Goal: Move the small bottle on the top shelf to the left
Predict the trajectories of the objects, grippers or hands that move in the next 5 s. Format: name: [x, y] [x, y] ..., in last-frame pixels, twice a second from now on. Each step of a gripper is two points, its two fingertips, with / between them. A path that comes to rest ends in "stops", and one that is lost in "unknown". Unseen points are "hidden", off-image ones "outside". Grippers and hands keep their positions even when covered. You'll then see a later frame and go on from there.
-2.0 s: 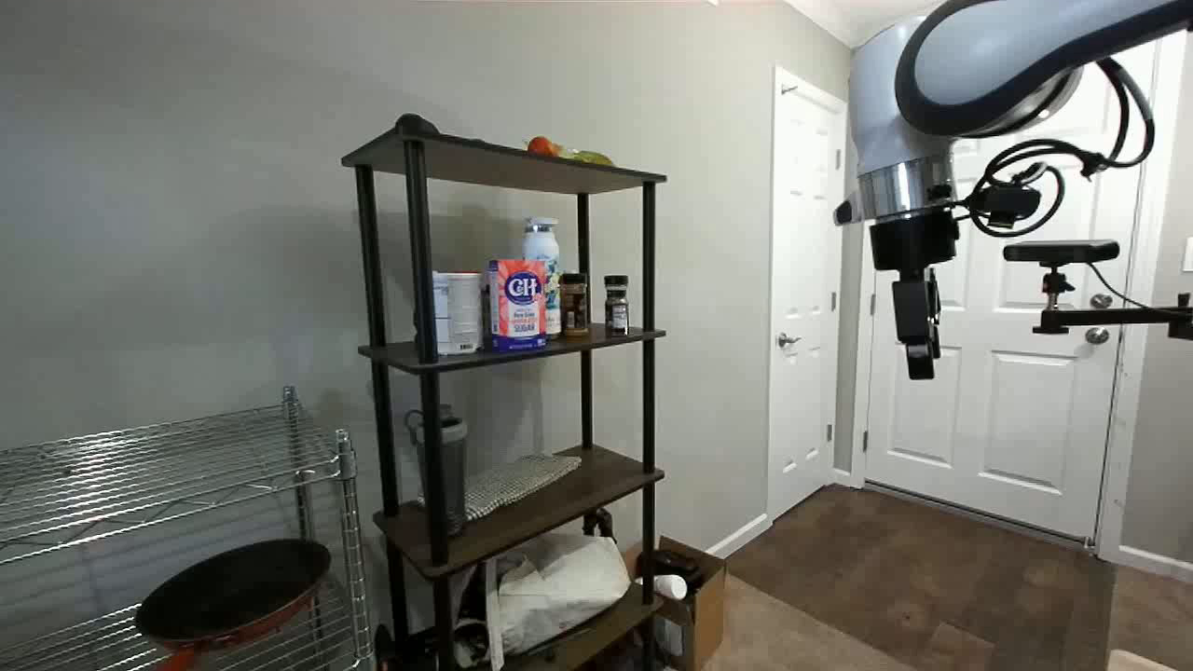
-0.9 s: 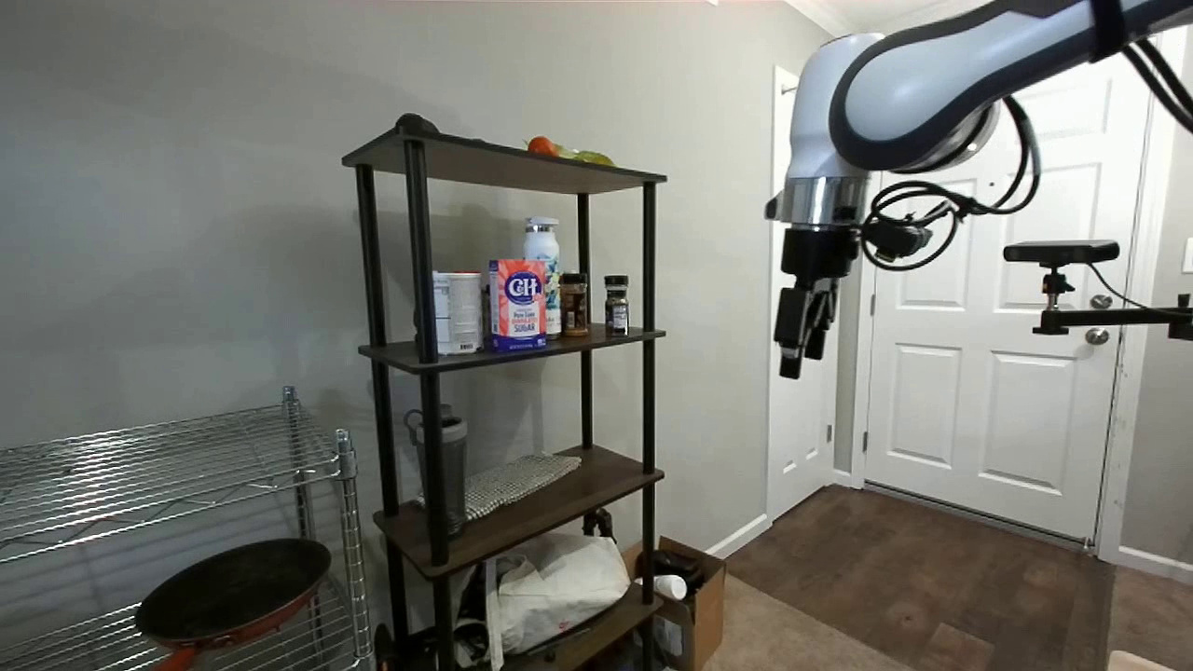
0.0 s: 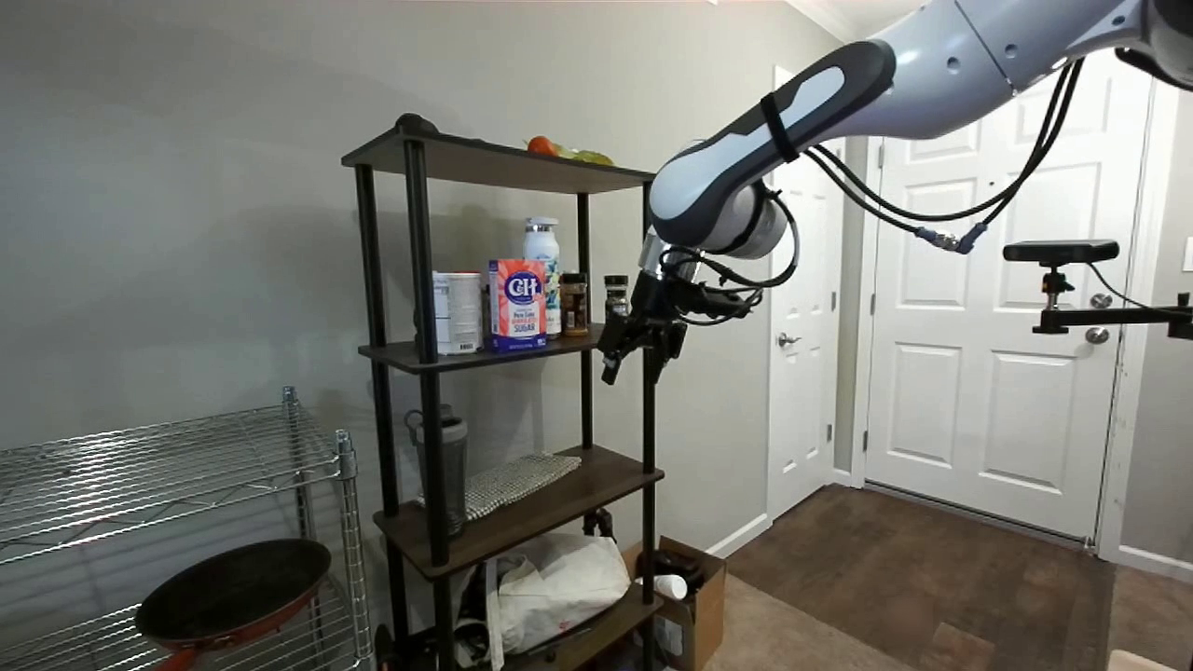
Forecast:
gripper: [651, 383]/[611, 385] [620, 309]/[579, 307] [620, 307]/[580, 305] [622, 313]/[581, 309] [623, 322]/[583, 313] [615, 308]/[576, 295] [625, 306]/[587, 292] [635, 288]/[597, 277] [626, 298]/[590, 290] [627, 290]/[606, 286] [626, 289]/[605, 282]

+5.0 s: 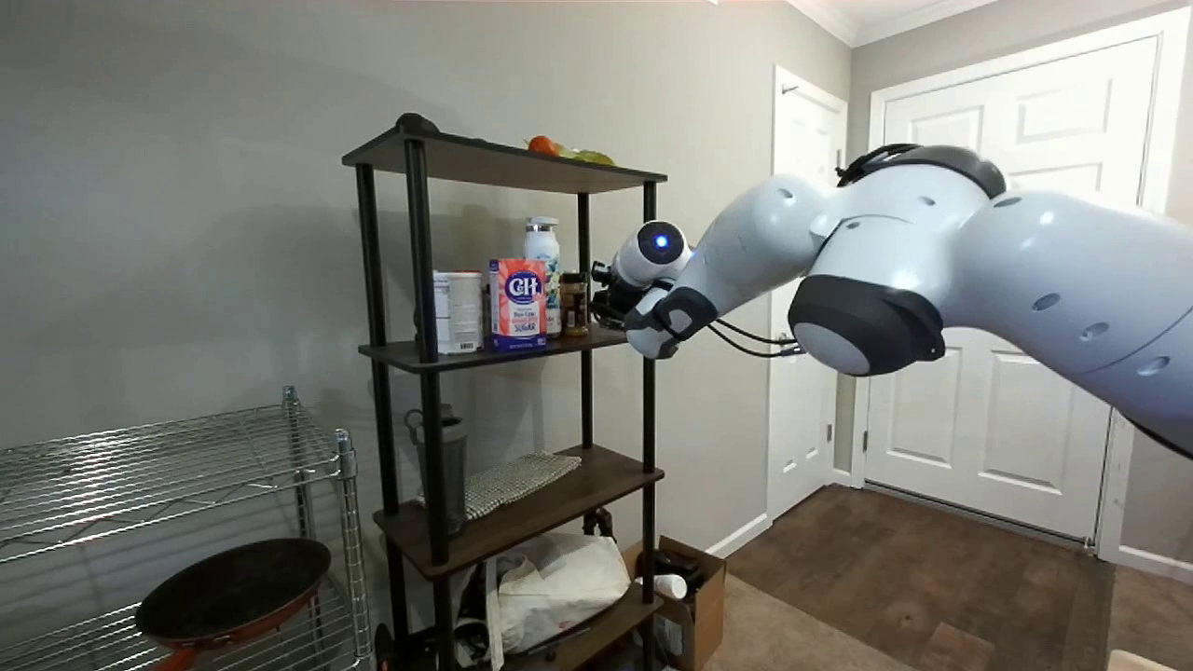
small spice bottle with black cap and white label: [615, 302] [618, 293] [619, 288] [586, 285] [537, 295] [505, 306] [485, 314] [470, 319] [467, 319] [476, 317] [483, 315]
gripper: [626, 289]/[605, 282] [635, 276]/[613, 267] [634, 273]/[612, 265] [603, 264]/[579, 255] [556, 279]/[530, 271] [520, 286]/[493, 279] [500, 292]/[472, 286] [483, 291]/[455, 286] [474, 296]/[447, 292] [482, 295]/[456, 292] [486, 295]/[461, 291]

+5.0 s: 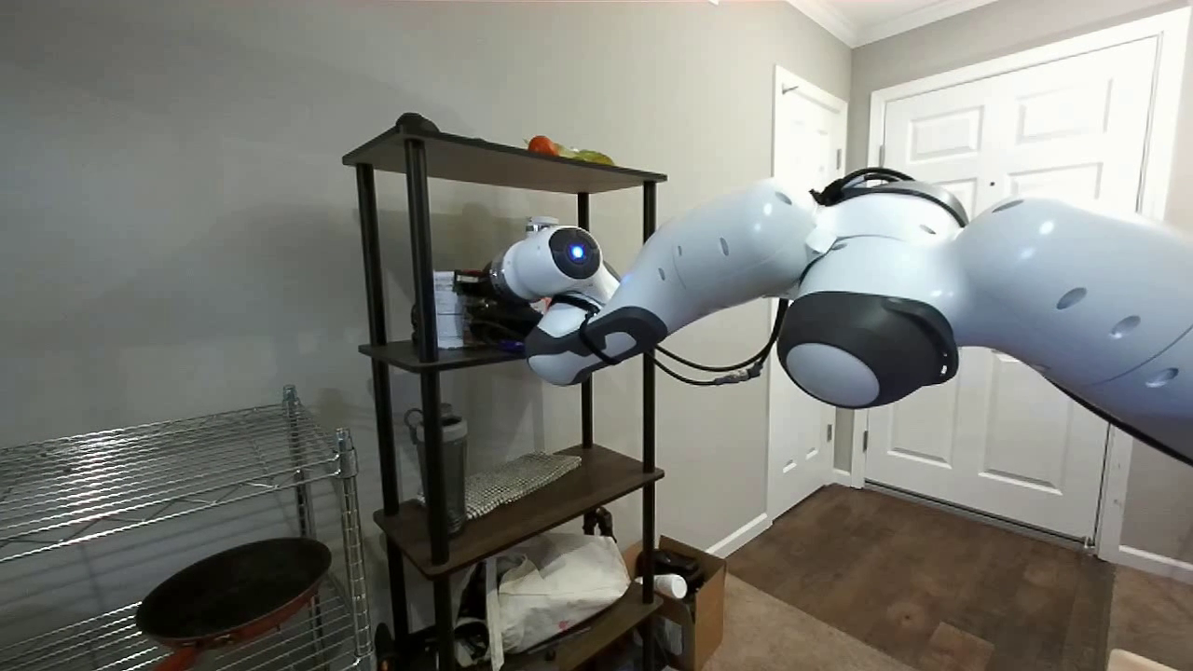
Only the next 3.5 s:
pink and blue sugar box: [526, 304] [528, 304] hidden [544, 302] stops
gripper: [486, 295]/[461, 291] [497, 291]/[462, 285] [510, 283]/[467, 275] [517, 285]/[475, 277] [528, 281]/[487, 270] [528, 252]/[487, 237] [527, 251]/[486, 235] [536, 241]/[495, 222]

